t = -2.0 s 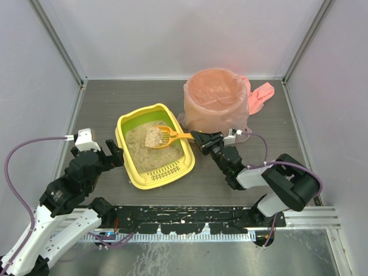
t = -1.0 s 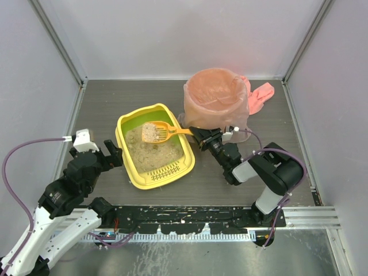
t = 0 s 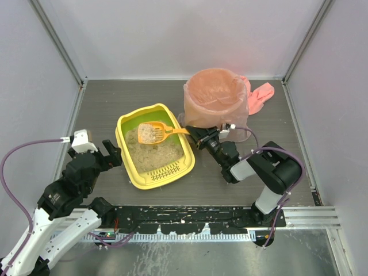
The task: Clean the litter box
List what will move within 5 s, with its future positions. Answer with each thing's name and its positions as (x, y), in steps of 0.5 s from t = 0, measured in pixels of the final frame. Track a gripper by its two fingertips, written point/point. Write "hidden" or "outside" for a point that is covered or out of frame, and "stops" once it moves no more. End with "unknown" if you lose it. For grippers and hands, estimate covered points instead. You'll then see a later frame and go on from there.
orange slotted litter scoop: (159, 132) (161, 132) (160, 133) (159, 134) (162, 133) (163, 132) (162, 134) (162, 134) (173, 115) (213, 83) (228, 82)
robot's left gripper: (97, 153)/(119, 148) (98, 153)/(120, 148) (97, 154)/(118, 148) (98, 154)/(119, 148) (98, 154)/(119, 148) (98, 154)/(120, 148) (100, 154)/(121, 148) (99, 154)/(121, 148) (101, 155)/(122, 149) (103, 155)/(124, 149) (105, 153)/(126, 148)
robot's right gripper: (187, 126)/(187, 128) (189, 125)/(188, 127) (186, 127)/(186, 129) (187, 127)/(187, 129) (188, 126)/(188, 128) (190, 127)/(190, 129) (189, 128)/(189, 130) (189, 127)/(189, 128) (200, 111)/(200, 113) (248, 82)/(247, 85) (255, 78)/(257, 79)

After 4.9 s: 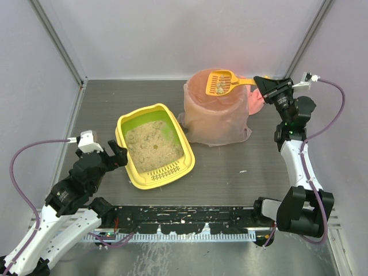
orange slotted litter scoop: (228, 82) (225, 81) (229, 81) (221, 82) (170, 106) (161, 124) hidden hidden hidden (156, 126) (157, 126)
robot's left gripper: (105, 154)/(125, 148) (106, 154)/(127, 149) (107, 154)/(128, 150) (110, 155)/(131, 151) (110, 155)/(130, 150) (103, 158)/(124, 152) (98, 158)/(119, 152) stops
robot's right gripper: (256, 78)/(257, 79) (242, 72)/(246, 71) (235, 74)/(239, 73) (241, 65)/(246, 64) (174, 95)/(178, 93) (153, 107)/(156, 105) (153, 109)/(157, 106) (149, 111)/(152, 108) (142, 112)/(145, 109) (140, 114)/(143, 112) (143, 112)/(146, 109)

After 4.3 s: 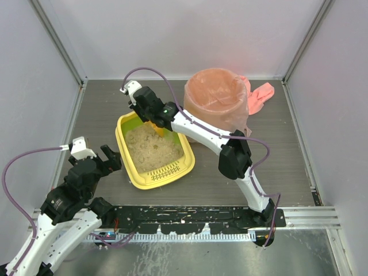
orange slotted litter scoop: (156, 126) (157, 126) (158, 126) (159, 126) (158, 129) (157, 133) (155, 137) (158, 141) (162, 144) (164, 143) (169, 135)
robot's right gripper: (140, 114)/(143, 111) (141, 113)/(144, 111) (151, 109)/(154, 108) (155, 110)/(159, 109) (161, 114)/(164, 114) (162, 120)/(166, 121) (166, 126)/(169, 128) (171, 127)/(174, 128) (179, 134)/(182, 136) (187, 135)/(188, 138) (195, 130)/(196, 132)

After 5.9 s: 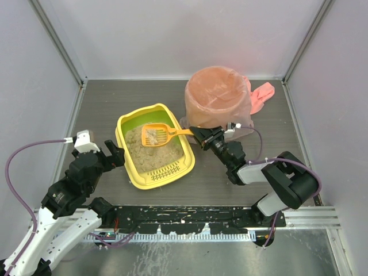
orange slotted litter scoop: (163, 134) (160, 133) (160, 136) (161, 135) (162, 136) (163, 137) (163, 140) (164, 139) (185, 121) (208, 101) (230, 82)
robot's right gripper: (191, 127)/(191, 129) (189, 125)/(189, 127) (188, 127)/(188, 129) (187, 126)/(188, 128) (185, 127)/(186, 129) (185, 128)/(186, 130) (189, 130)/(189, 132) (189, 131)/(189, 133) (190, 129)/(191, 131) (217, 96)/(216, 98) (261, 82)/(261, 85)

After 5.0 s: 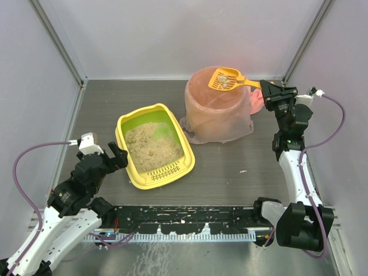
orange slotted litter scoop: (232, 81) (232, 81) (230, 80) (222, 83) (195, 88) (163, 127) (164, 133) (159, 132) (153, 134) (149, 140) (154, 145)
robot's left gripper: (105, 157)/(125, 151) (105, 157)/(126, 152) (104, 157)/(124, 151) (106, 158)/(127, 152) (108, 158)/(128, 152) (109, 158)/(128, 153) (114, 157)/(130, 154) (118, 158)/(134, 155) (124, 158)/(136, 156) (125, 158)/(136, 157) (116, 154)/(136, 150)
robot's right gripper: (262, 82)/(262, 84) (256, 75)/(259, 77) (240, 72)/(244, 72) (240, 68)/(245, 68) (217, 73)/(221, 73) (166, 110)/(170, 109) (164, 117)/(167, 116) (161, 116)/(165, 116) (157, 119)/(161, 119) (155, 129)/(158, 129) (165, 135)/(168, 136)

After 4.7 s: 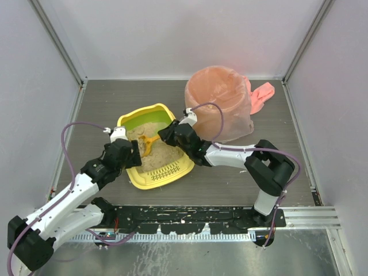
orange slotted litter scoop: (149, 143) (158, 146) (163, 143) (167, 138) (165, 134) (161, 132) (162, 131) (159, 133) (157, 135) (162, 135) (158, 137)
robot's left gripper: (121, 158)/(138, 156) (111, 152)/(131, 148) (107, 154)/(128, 149) (105, 153)/(126, 148) stops
robot's right gripper: (159, 133)/(163, 134) (170, 136)/(173, 138) (181, 133)/(183, 134) (191, 131)/(192, 133) (192, 128)/(192, 130) (189, 126)/(189, 128) (189, 126)/(189, 128) (188, 126)/(188, 128) (190, 126)/(190, 129) (188, 127)/(188, 130) (186, 128)/(186, 130)

